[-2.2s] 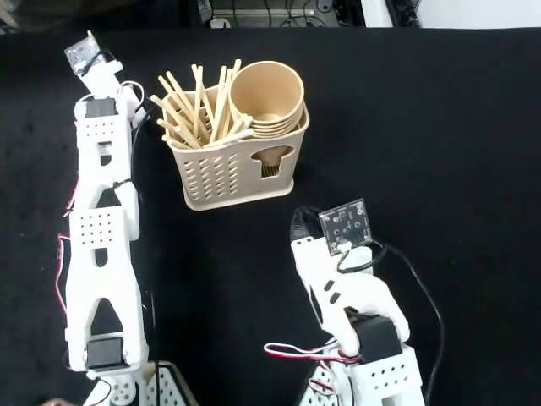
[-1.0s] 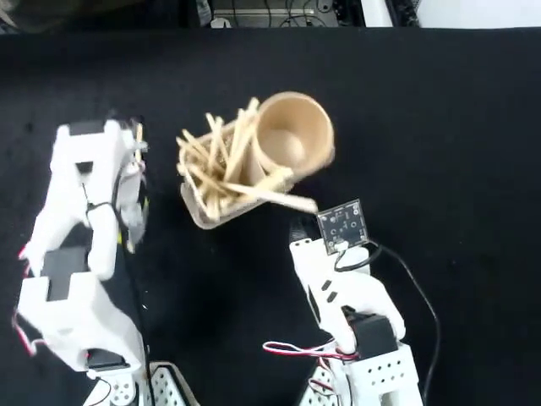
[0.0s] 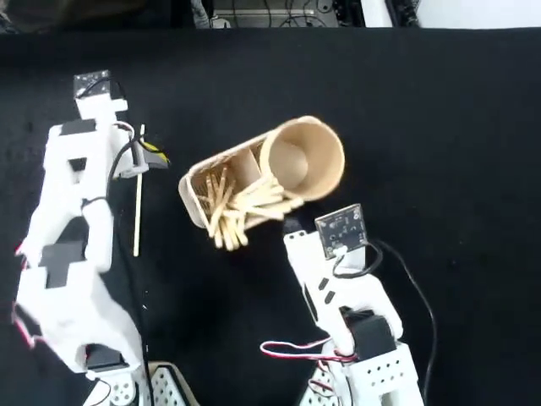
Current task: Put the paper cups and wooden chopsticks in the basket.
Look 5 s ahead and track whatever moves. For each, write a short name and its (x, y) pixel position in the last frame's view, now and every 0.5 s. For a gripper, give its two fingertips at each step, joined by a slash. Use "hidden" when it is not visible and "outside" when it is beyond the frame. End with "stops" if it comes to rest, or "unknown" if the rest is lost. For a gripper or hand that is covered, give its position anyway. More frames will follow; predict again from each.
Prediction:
beige plastic basket: (255, 176) (255, 174) (255, 173) (250, 166) (243, 160) (238, 157) stops
stack of paper cups: (302, 160) (299, 155) (298, 153) (290, 138) (275, 117) (263, 102) stops
bundle of wooden chopsticks: (238, 208) (235, 204) (233, 202) (229, 185) (218, 158) (207, 137) stops
wooden chopstick: (139, 190) (135, 190) (126, 187) (105, 154) (84, 121) (85, 102) (143, 94) (159, 120) (176, 145) (183, 156) (183, 156)
left gripper: (118, 167)/(170, 165) (120, 154)/(146, 153) (115, 145)/(126, 145) (89, 110)/(96, 109) (66, 79)/(76, 74) (67, 57)/(80, 50) (110, 30)/(126, 24) (112, 65)/(141, 57) (113, 101)/(156, 90) (82, 154)/(109, 147) (76, 201)/(87, 198)
right gripper: (287, 206)/(299, 201) (287, 202)/(302, 196) (287, 200)/(303, 195) (288, 193)/(303, 188) (288, 182)/(298, 178) (286, 180)/(293, 176) (287, 199)/(294, 197) (290, 206)/(297, 203) (294, 213)/(300, 210) (301, 223)/(308, 220) (310, 235)/(317, 232)

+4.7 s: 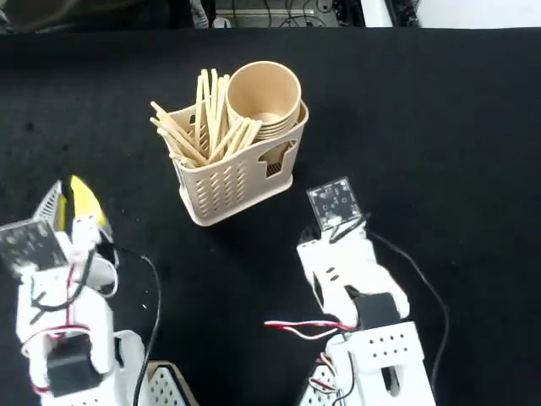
left gripper: (60, 180)/(73, 176) (87, 215)/(96, 212) (107, 242)/(113, 241) (110, 248)/(115, 247) stops
right gripper: (305, 228)/(312, 225) (314, 239)/(320, 236) (322, 252)/(328, 250) stops

